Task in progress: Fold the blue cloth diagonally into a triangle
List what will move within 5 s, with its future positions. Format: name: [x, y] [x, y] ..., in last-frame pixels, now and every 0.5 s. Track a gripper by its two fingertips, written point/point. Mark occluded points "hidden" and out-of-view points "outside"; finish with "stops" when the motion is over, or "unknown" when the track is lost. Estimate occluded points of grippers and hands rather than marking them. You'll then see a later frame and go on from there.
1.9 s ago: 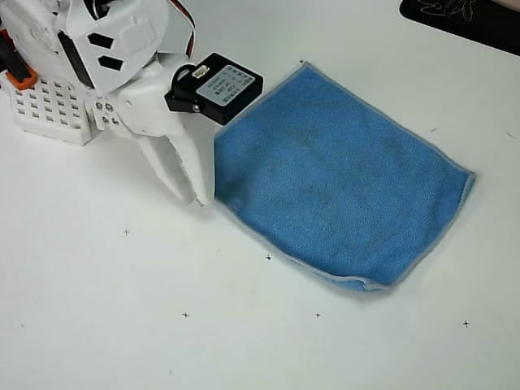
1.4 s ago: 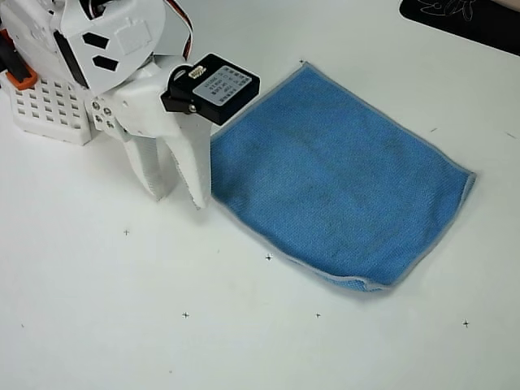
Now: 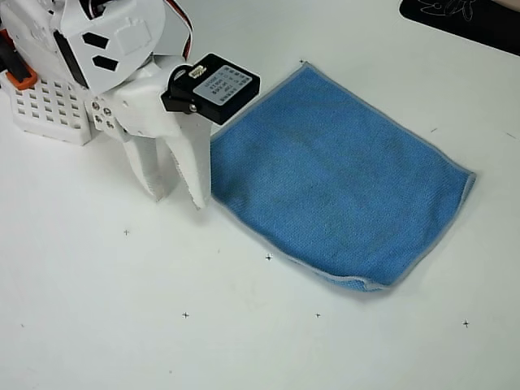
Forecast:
gripper: [193, 206]/[157, 191] [193, 206]/[157, 191] [193, 206]/[157, 191] [182, 199]/[152, 179] [210, 213]/[178, 185] [252, 240]/[220, 210] [249, 256]/[229, 215] [253, 275]/[233, 230] [270, 271]/[251, 226] [300, 286]/[284, 240] [320, 296]/[302, 249]

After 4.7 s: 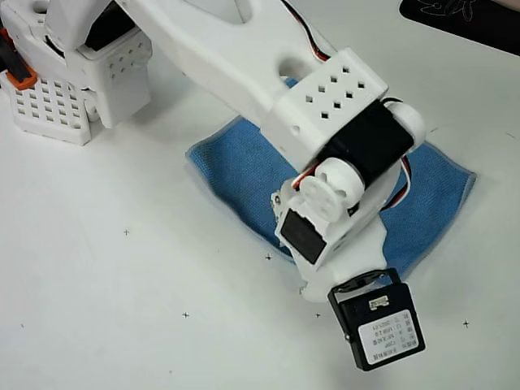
blue cloth: [332, 177] [332, 177] [332, 177] [333, 179] [334, 181] [332, 181] [325, 182] [325, 182] [321, 184] stops
gripper: [304, 287]/[288, 240] [333, 297]/[314, 250] [363, 302]/[340, 256] [375, 305]/[365, 286] [368, 297]/[368, 297] [359, 274]/[359, 274] [335, 271]/[335, 270] [335, 270]/[335, 270] [332, 274]/[332, 274] [338, 268]/[338, 268] [327, 267]/[327, 267]

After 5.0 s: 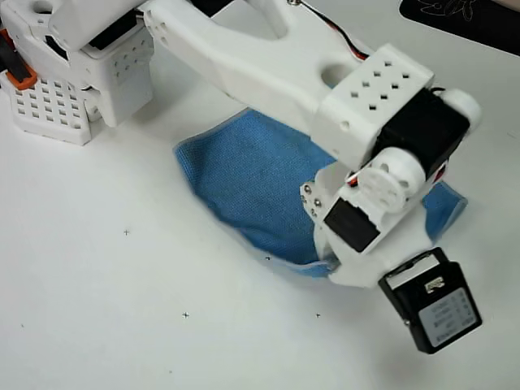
blue cloth: [320, 180] [322, 182] [322, 180] [318, 169] [316, 166] stops
gripper: [327, 267]/[327, 267] [395, 226]/[395, 226] [338, 175]/[338, 175] [286, 133]/[286, 133] [283, 130]/[283, 130] [301, 143]/[301, 143] [314, 146]/[314, 145] [308, 136]/[281, 93] [314, 132]/[276, 82] [198, 131]/[166, 74] [162, 139]/[138, 92]

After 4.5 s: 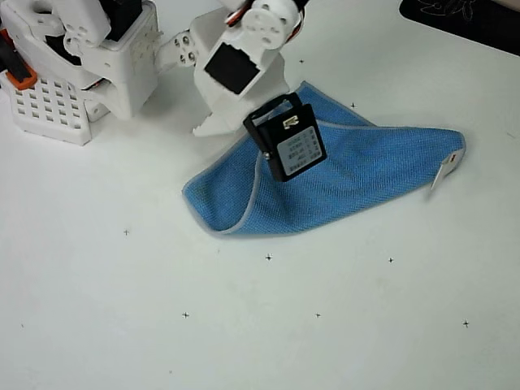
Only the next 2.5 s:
gripper: [198, 131]/[166, 74] [162, 139]/[138, 92] [151, 155]/[145, 120] [148, 158]/[150, 140] [158, 182]/[156, 166] [169, 219]/[163, 202]

